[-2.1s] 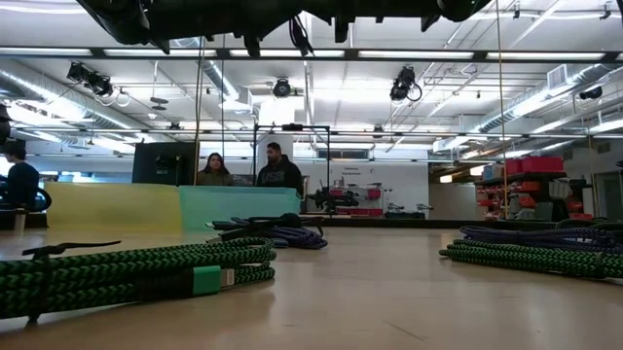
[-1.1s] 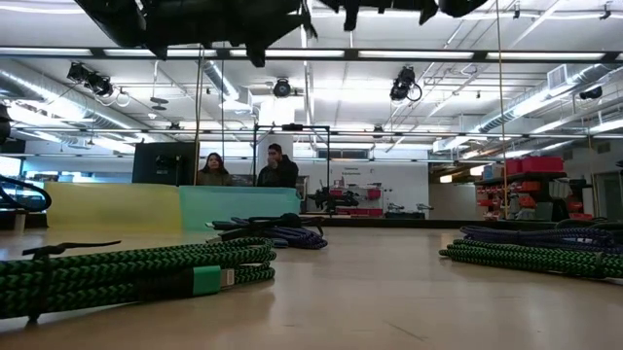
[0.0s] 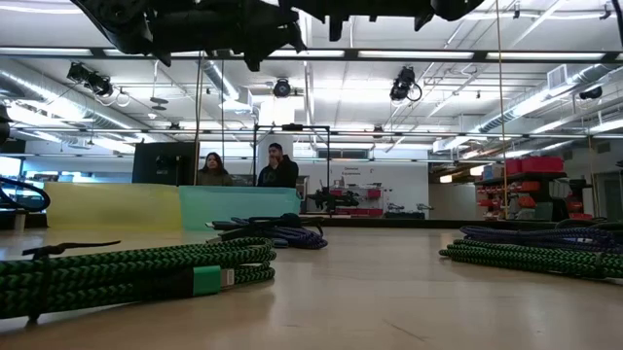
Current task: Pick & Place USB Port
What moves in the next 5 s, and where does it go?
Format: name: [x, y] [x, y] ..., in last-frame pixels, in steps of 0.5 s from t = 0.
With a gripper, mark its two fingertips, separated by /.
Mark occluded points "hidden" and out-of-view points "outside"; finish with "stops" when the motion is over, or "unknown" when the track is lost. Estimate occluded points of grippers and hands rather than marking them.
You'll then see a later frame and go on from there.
black coiled USB cable: [292, 21] [288, 25] [269, 51] [180, 97] [165, 115] [151, 133] [140, 152] hidden hidden hidden hidden
robot's left gripper: [300, 30]/[298, 15] [299, 40]/[299, 39] [281, 77]/[282, 76] [176, 119]/[177, 118] [134, 130]/[135, 130] [134, 151]/[135, 151] [131, 170]/[133, 170] [153, 170]/[163, 164] [184, 144]/[181, 128] [186, 133]/[181, 118] [191, 124]/[186, 108]
robot's right gripper: outside outside [285, 21]/[287, 32] [299, 66]/[305, 77] [289, 48]/[293, 62] [279, 8]/[282, 26] outside/[282, 17] [283, 23]/[287, 41] [289, 132]/[294, 140] [304, 195]/[306, 194] [310, 228]/[311, 225]

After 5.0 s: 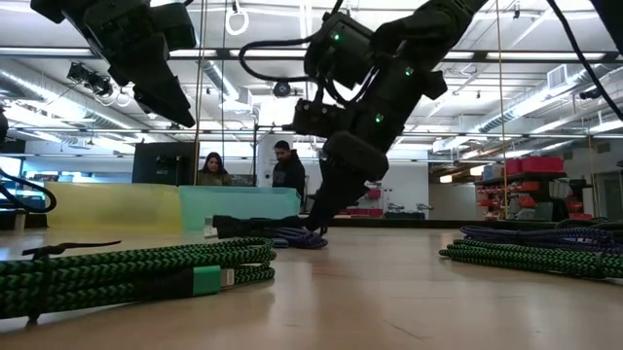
black coiled USB cable: [266, 226] [274, 224] hidden hidden hidden hidden hidden [213, 30] [187, 82] [161, 133] hidden
robot's left gripper: [191, 124]/[186, 108] [193, 125]/[191, 110] [221, 100]/[221, 83] outside outside outside outside [194, 70]/[194, 69] [145, 109]/[145, 109] [154, 145]/[154, 145] [158, 169]/[159, 169]
robot's right gripper: [310, 228]/[311, 225] [318, 231]/[318, 231] [304, 120]/[304, 120] outside outside outside [268, 0]/[270, 3] [278, 33]/[285, 41] [276, 31]/[282, 39] [273, 22]/[278, 31] [272, 19]/[277, 28]

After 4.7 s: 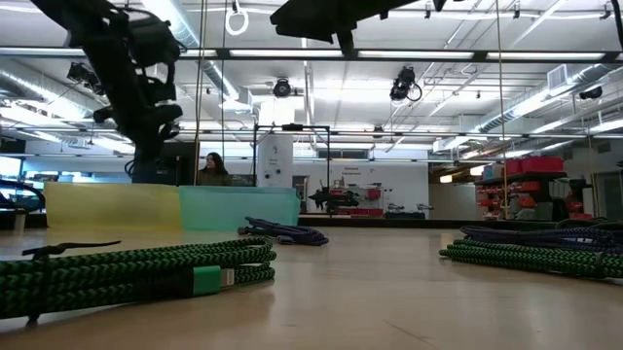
purple braided USB cable: [283, 232] [283, 232] [283, 232] [283, 232] [283, 232] [283, 232] [280, 232] [280, 232] [276, 227] [257, 197] [269, 72]
robot's left gripper: [156, 157]/[156, 157] [157, 170]/[163, 169] [171, 166]/[180, 155] [151, 159]/[152, 143] [192, 124]/[189, 106] [192, 118]/[189, 104] [195, 117]/[193, 105] [195, 117]/[194, 105] [195, 117]/[194, 105] [200, 112]/[199, 100] [233, 70]/[234, 54]
robot's right gripper: [272, 20]/[277, 29] [272, 20]/[277, 29] [274, 29]/[279, 37] [282, 49]/[287, 58] [297, 160]/[304, 165] [296, 229]/[306, 231] [288, 224]/[297, 227] [277, 219]/[287, 224] [279, 226]/[287, 229] [280, 210]/[280, 210] [294, 76]/[294, 76]

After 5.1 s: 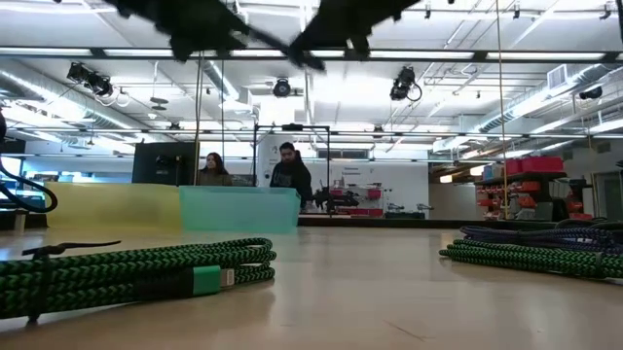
purple braided USB cable: [273, 42] [277, 2] [274, 6] [272, 44] [249, 109] [243, 150] [245, 186] [246, 209] [245, 217] stops
robot's left gripper: [246, 45]/[249, 29] outside outside [271, 28]/[271, 27] [258, 90]/[258, 90] [256, 153]/[256, 153] [261, 172]/[262, 172] [258, 178]/[262, 175] [264, 167]/[276, 158] [281, 137]/[287, 125] [258, 99]/[254, 79]
robot's right gripper: [291, 46]/[291, 46] outside outside [291, 20]/[292, 22] [283, 46]/[287, 55] [272, 47]/[276, 56] [273, 50]/[277, 59] [274, 52]/[278, 61] [274, 54]/[278, 62] [309, 112]/[315, 116] [443, 146]/[449, 146]

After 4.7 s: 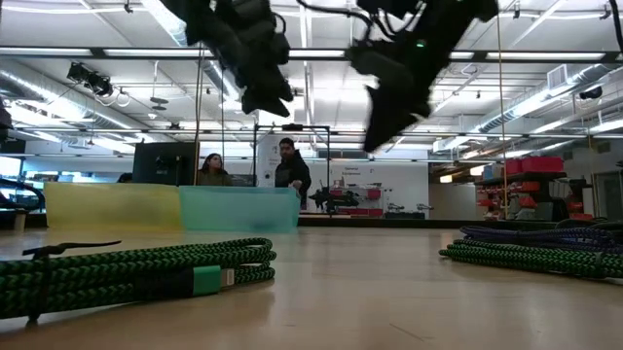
black cable with red strap: [590, 226] [590, 226] [590, 226] [590, 226] [591, 226] [585, 212] [569, 184] hidden hidden hidden hidden
robot's left gripper: [287, 114]/[289, 99] [230, 96]/[223, 73] [179, 62]/[160, 25] [143, 25]/outside [145, 22]/outside [144, 23]/outside [160, 28]/outside outside outside outside outside
robot's right gripper: [362, 149]/[368, 150] [489, 142]/[494, 143] [600, 162]/[602, 159] outside [612, 228]/[610, 221] [603, 254]/[602, 248] [500, 138]/[501, 138] outside outside outside outside

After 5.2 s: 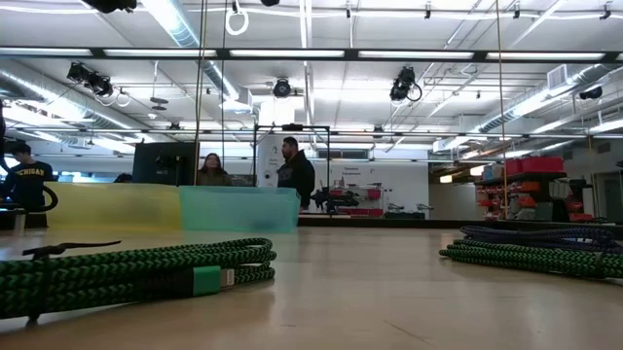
black cable with red strap: hidden [282, 23] [223, 41] [165, 76] [135, 115] [134, 135] [141, 151] [146, 157] hidden hidden hidden
robot's left gripper: outside outside [215, 54]/[216, 52] [152, 80]/[154, 79] [133, 119]/[135, 118] [122, 141]/[126, 141] [139, 153]/[143, 153] [141, 162]/[147, 162] [149, 162]/[170, 156] [84, 165]/[103, 142] outside

